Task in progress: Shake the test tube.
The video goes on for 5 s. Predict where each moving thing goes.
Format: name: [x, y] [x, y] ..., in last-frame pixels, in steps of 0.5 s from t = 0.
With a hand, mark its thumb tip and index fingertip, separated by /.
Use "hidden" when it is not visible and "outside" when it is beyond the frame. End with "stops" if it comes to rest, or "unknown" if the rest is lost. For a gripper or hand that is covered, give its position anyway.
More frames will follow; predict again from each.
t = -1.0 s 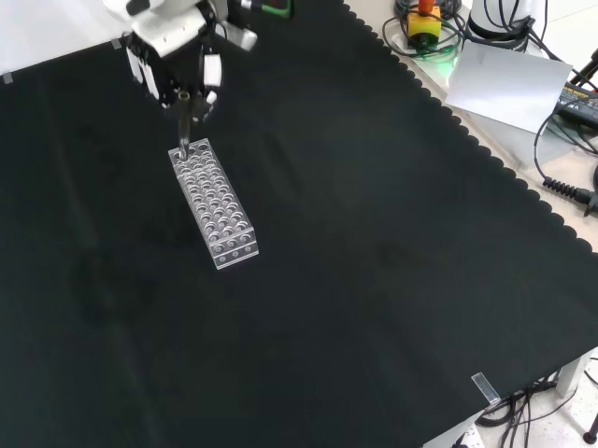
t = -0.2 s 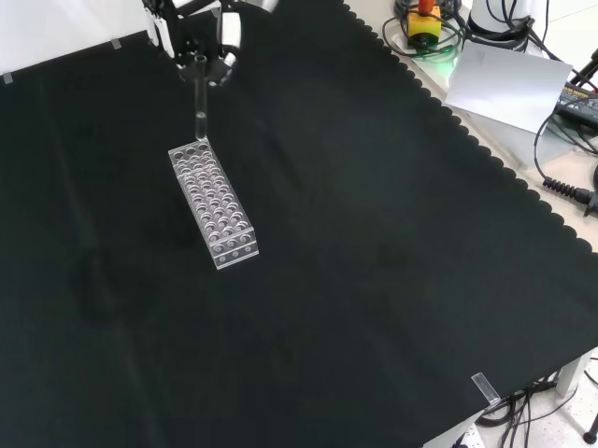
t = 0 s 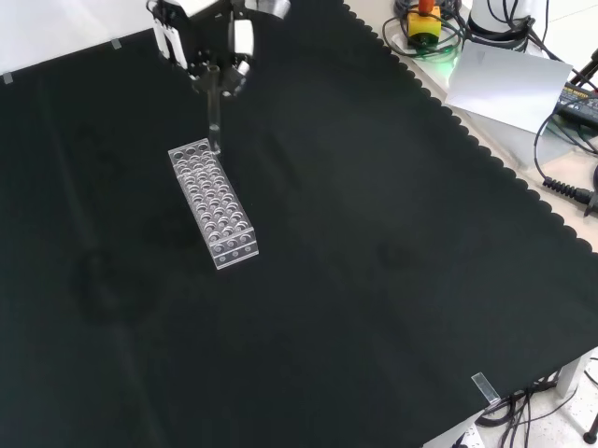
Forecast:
glass test tube: [214, 109] [249, 138] [234, 119] [198, 65] [187, 42] [200, 82] [218, 116] [230, 134] [203, 91] [187, 63] [188, 67]
five-fingered robot hand: [224, 90]/[204, 84] [260, 116]/[238, 113] [243, 101]/[222, 97] [208, 51]/[188, 44] [196, 28]/[176, 21] [209, 66]/[188, 60] [227, 98]/[206, 94] [239, 115]/[218, 112] [212, 77]/[192, 71] [195, 49]/[175, 42] [196, 52]/[177, 46]

